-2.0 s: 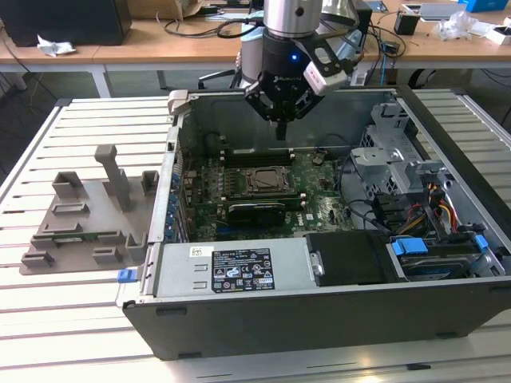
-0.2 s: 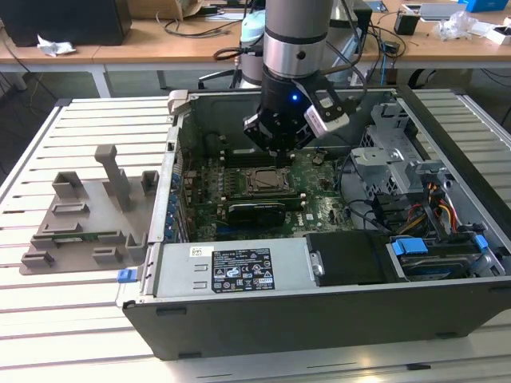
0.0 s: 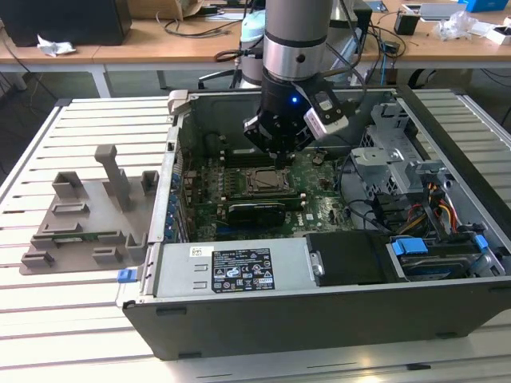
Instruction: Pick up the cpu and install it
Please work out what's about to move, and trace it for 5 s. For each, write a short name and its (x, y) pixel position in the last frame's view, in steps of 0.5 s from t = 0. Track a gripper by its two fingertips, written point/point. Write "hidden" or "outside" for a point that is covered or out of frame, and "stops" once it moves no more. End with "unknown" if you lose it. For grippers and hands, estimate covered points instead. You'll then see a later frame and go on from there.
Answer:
gripper: (283, 168)/(283, 168) (283, 173)/(282, 173) (282, 179)/(282, 179) (282, 182)/(281, 182) (275, 184)/(275, 184) (265, 188)/(265, 188) (258, 192)/(257, 192) (253, 195)/(252, 195) (248, 195)/(247, 195) stops

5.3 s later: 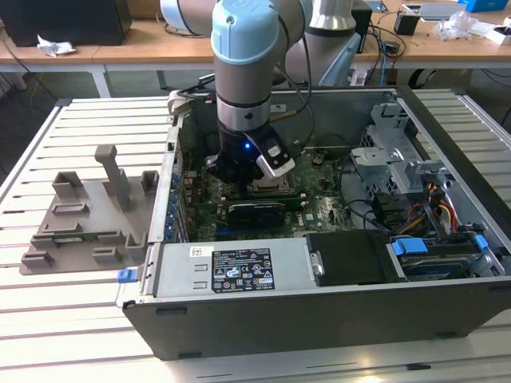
gripper: (246, 192)/(246, 192) (248, 188)/(248, 188) (261, 182)/(261, 182) (273, 177)/(272, 177) (273, 175)/(273, 175) (274, 171)/(274, 171) (274, 166)/(274, 166) (275, 162)/(274, 162) (275, 158)/(275, 158) (275, 152)/(275, 152) (276, 147)/(276, 147)

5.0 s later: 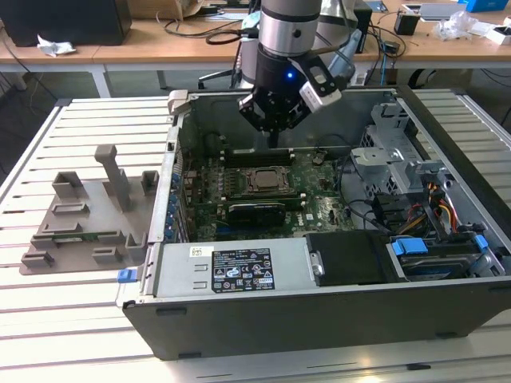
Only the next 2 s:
gripper: (276, 147)/(276, 147) (276, 143)/(276, 143) (277, 139)/(276, 139) (277, 134)/(277, 134) (277, 130)/(277, 130)

